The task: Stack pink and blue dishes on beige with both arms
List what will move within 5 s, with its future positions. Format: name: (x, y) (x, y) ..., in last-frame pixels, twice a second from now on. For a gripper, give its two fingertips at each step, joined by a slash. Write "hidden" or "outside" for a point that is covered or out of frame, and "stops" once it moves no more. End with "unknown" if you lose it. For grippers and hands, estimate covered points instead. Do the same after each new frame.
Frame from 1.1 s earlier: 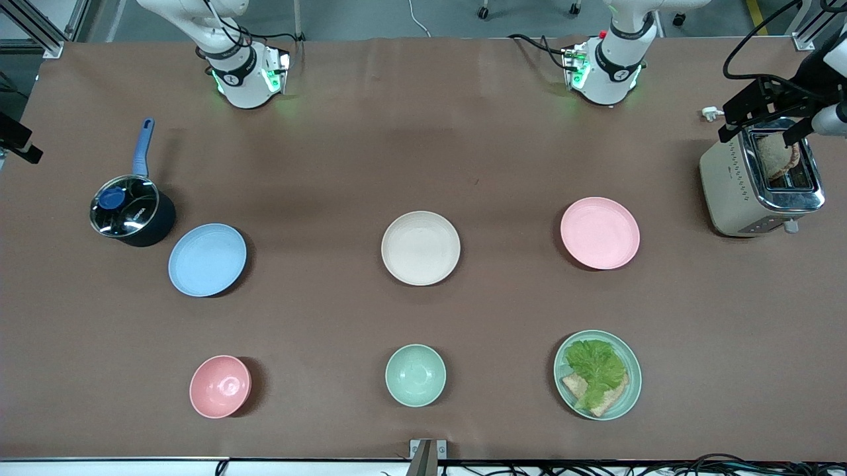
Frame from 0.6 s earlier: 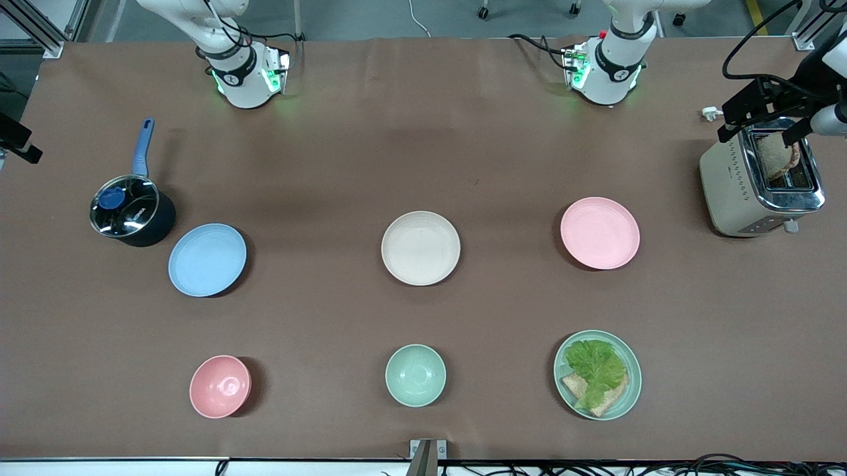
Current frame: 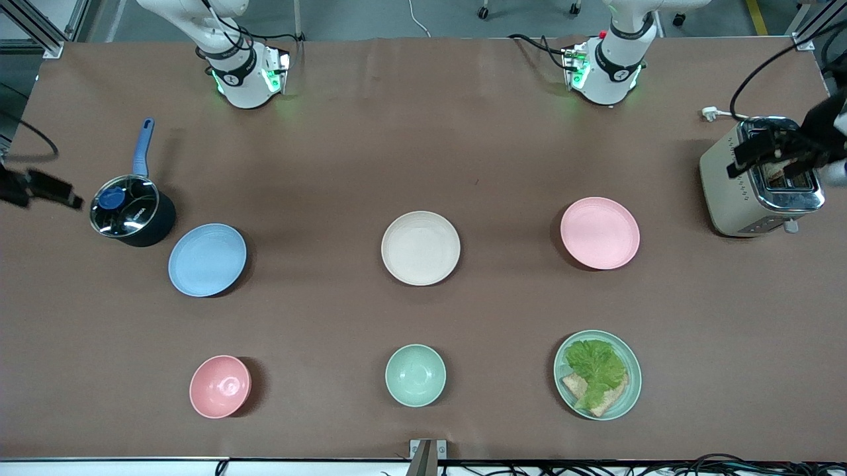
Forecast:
blue plate: (208, 259) (208, 259) (208, 259) (208, 259) (206, 263) (190, 266) (211, 252) (303, 220) (336, 222) (365, 227) (401, 239)
pink plate: (600, 233) (600, 233) (600, 233) (600, 233) (599, 235) (590, 239) (504, 236) (442, 239) (422, 245) stops
robot's left gripper: (731, 171)/(783, 172) (682, 217)/(722, 222) (645, 238)/(676, 242) (623, 239)/(643, 244) (627, 241)/(630, 242) (628, 245)/(630, 246) (532, 240)/(534, 241) (472, 235)/(474, 235) (448, 239)/(457, 239) (461, 237)/(495, 236) (560, 243)/(604, 242)
robot's right gripper: (29, 200)/(78, 202) (108, 260)/(139, 256) (142, 272)/(166, 265) (171, 266)/(185, 262) (178, 266)/(179, 265) (146, 266)/(147, 266) (170, 242)/(172, 242) (260, 216)/(262, 216) (295, 222)/(297, 222) (325, 226)/(327, 226) (368, 238)/(369, 238)

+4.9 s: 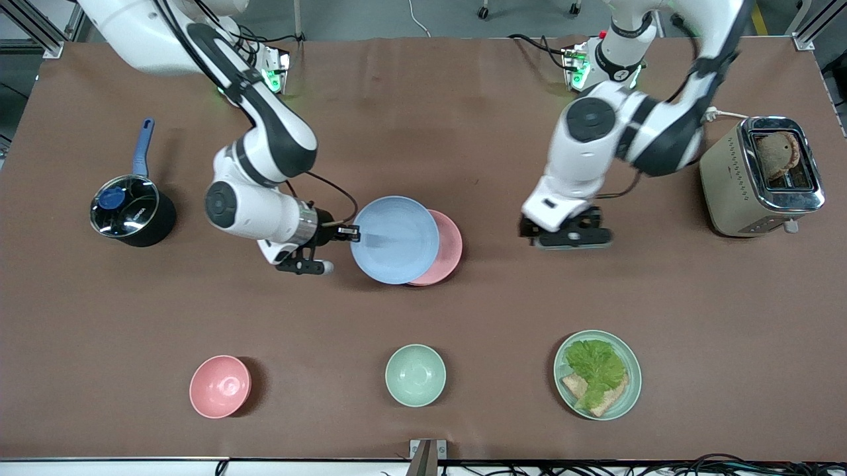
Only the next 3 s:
blue plate: (394, 239) (419, 239) stops
robot's left gripper: (533, 242)/(575, 240) (644, 224)/(694, 225) (743, 167)/(802, 170) (788, 149)/outside (780, 143)/(843, 141) (770, 145)/(830, 145) (768, 146)/(828, 146)
robot's right gripper: (357, 237)/(359, 237) (383, 235)/(384, 235) (376, 234)/(388, 235) (267, 210)/(306, 214) (71, 210)/(119, 222) outside/(41, 187) outside/(46, 182)

